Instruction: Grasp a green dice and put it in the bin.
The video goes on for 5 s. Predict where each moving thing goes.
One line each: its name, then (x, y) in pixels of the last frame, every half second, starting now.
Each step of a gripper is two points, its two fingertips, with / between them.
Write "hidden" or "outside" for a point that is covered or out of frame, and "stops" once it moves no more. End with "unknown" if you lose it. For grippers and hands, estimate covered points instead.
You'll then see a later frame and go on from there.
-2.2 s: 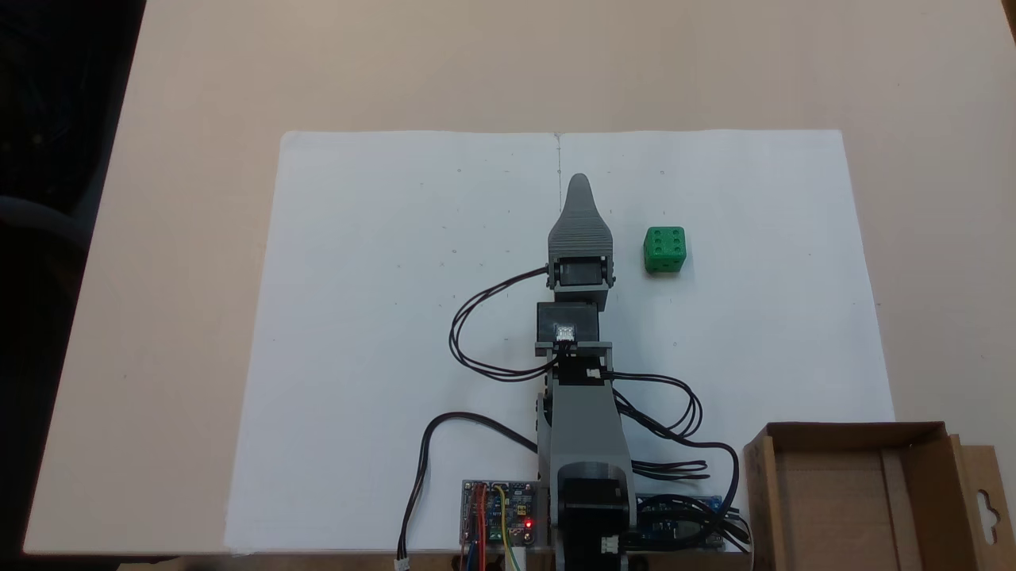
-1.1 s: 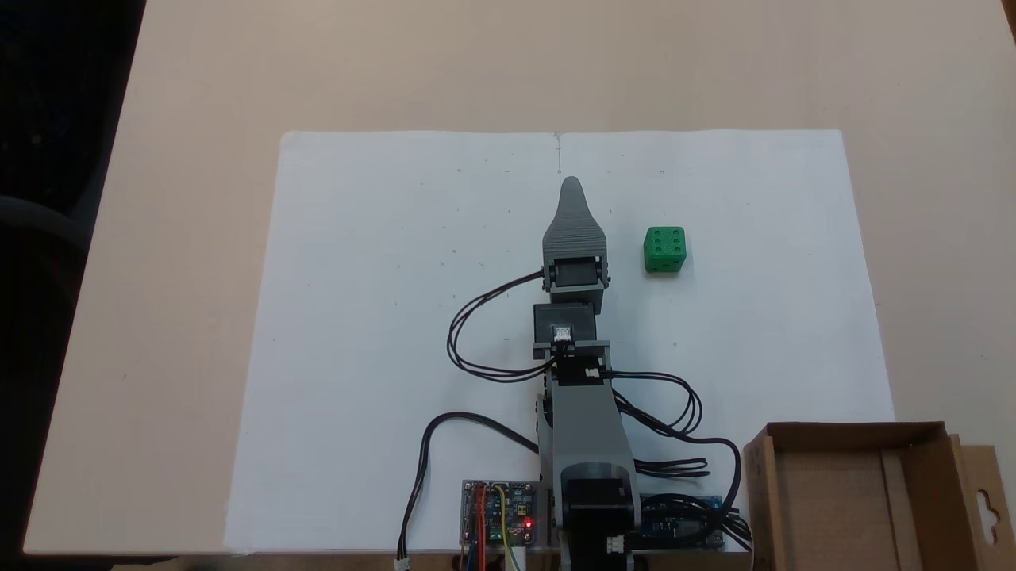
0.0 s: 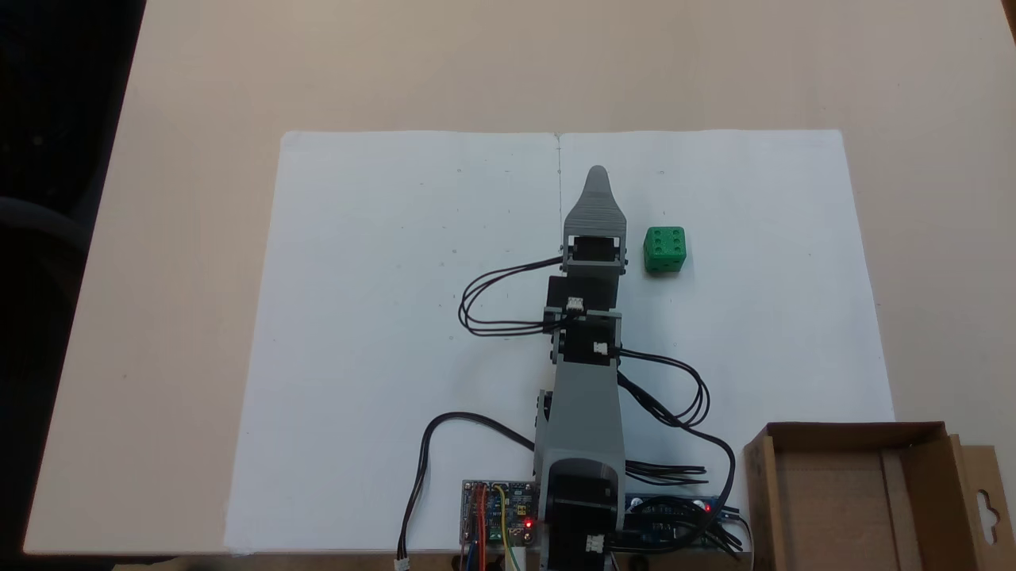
gripper: (595, 152)/(590, 190) (600, 149)/(595, 203) (623, 159)/(615, 217) (652, 160)/(653, 216) (673, 181)/(675, 234) (659, 193)/(663, 243) (661, 190)/(664, 239) (664, 184)/(668, 232) (668, 189)/(670, 237) (665, 200)/(665, 246) (667, 198)/(666, 244)

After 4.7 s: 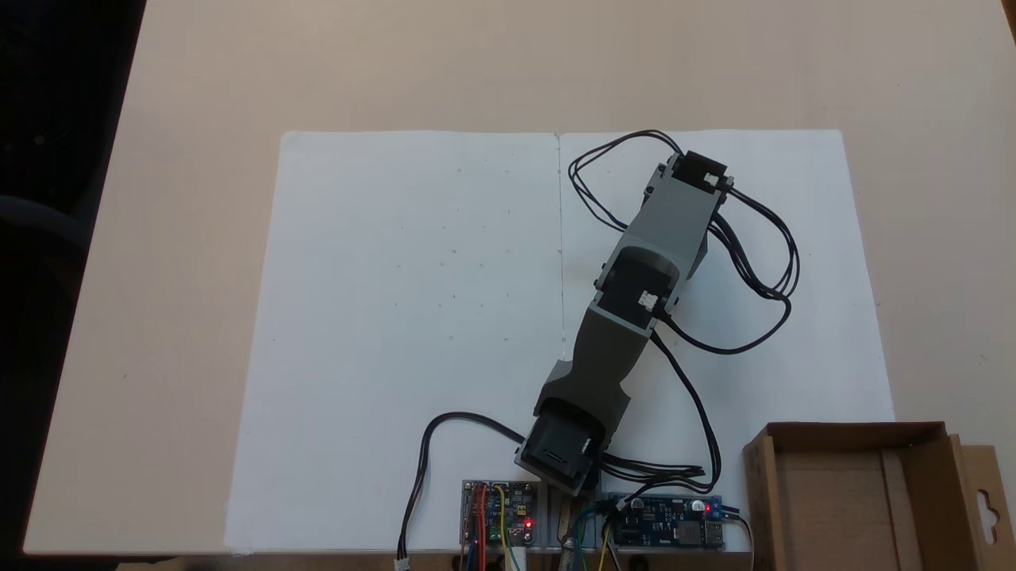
gripper: (666, 201)/(665, 247) (667, 199)/(666, 244) (671, 211)/(669, 246) (671, 214)/(669, 246) (669, 217)/(668, 242) (778, 183)/(759, 210) (960, 341)/(922, 353) (958, 463)/(919, 467) (986, 456)/(917, 463) (988, 160)/(923, 200) outside/(664, 58)

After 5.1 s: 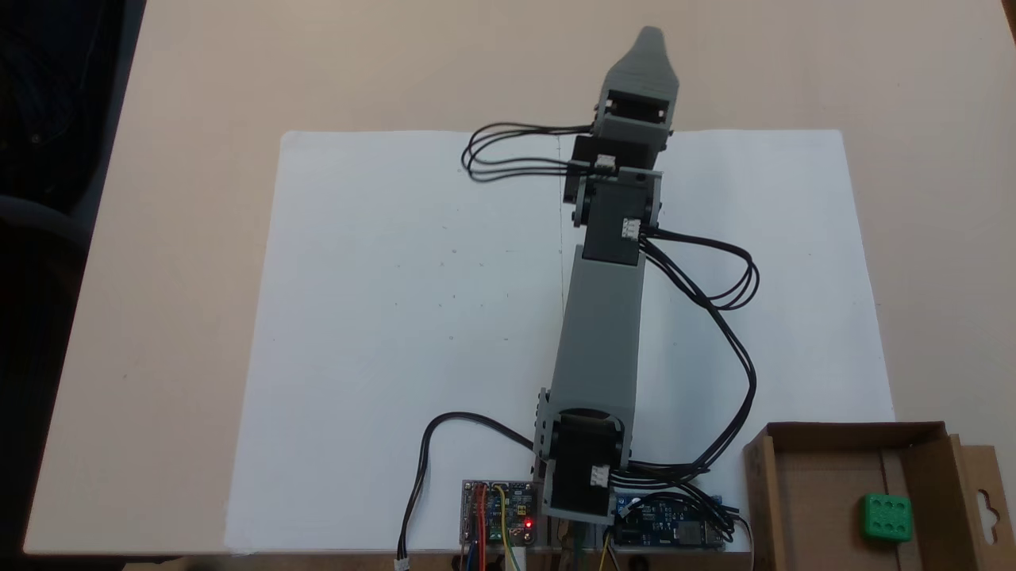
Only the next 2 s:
gripper: (640, 6)/(622, 68) (583, 152)/(575, 202) (581, 201)/(574, 243) (585, 183)/(577, 215) (580, 182)/(573, 212)

